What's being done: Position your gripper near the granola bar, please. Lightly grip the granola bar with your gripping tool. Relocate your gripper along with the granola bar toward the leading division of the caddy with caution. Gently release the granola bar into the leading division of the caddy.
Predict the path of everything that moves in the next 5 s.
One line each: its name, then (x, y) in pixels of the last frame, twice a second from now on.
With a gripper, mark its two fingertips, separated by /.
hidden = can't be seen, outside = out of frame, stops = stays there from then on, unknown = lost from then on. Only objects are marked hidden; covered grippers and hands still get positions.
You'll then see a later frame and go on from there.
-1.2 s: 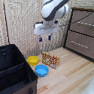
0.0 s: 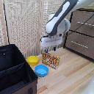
yellow granola bar box: (51, 60) (51, 60) (50, 61) (50, 62) (50, 59) (51, 50) (52, 42) (54, 34) (53, 33) (51, 35) (48, 37)
gripper: (55, 50)/(48, 51) (57, 56)/(50, 58) (56, 59)/(49, 61) (53, 60)/(51, 61) (54, 56)/(52, 57) (53, 48)/(51, 48) (54, 39)/(51, 39) (56, 32)/(53, 32) (55, 32)/(53, 31) (53, 34)/(50, 34) (49, 36)/(46, 35)

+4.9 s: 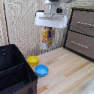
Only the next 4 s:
yellow granola bar box: (49, 37) (44, 38) (40, 40) (36, 44) (32, 48) (26, 53) (21, 58) (18, 68) (15, 77)
gripper: (50, 36)/(47, 35) (45, 36)/(42, 35) (41, 37)/(38, 36) (37, 40)/(35, 39) (31, 43)/(29, 42) (26, 48)/(24, 47) (20, 55)/(18, 54) (13, 62)/(12, 60) (10, 66)/(8, 65)

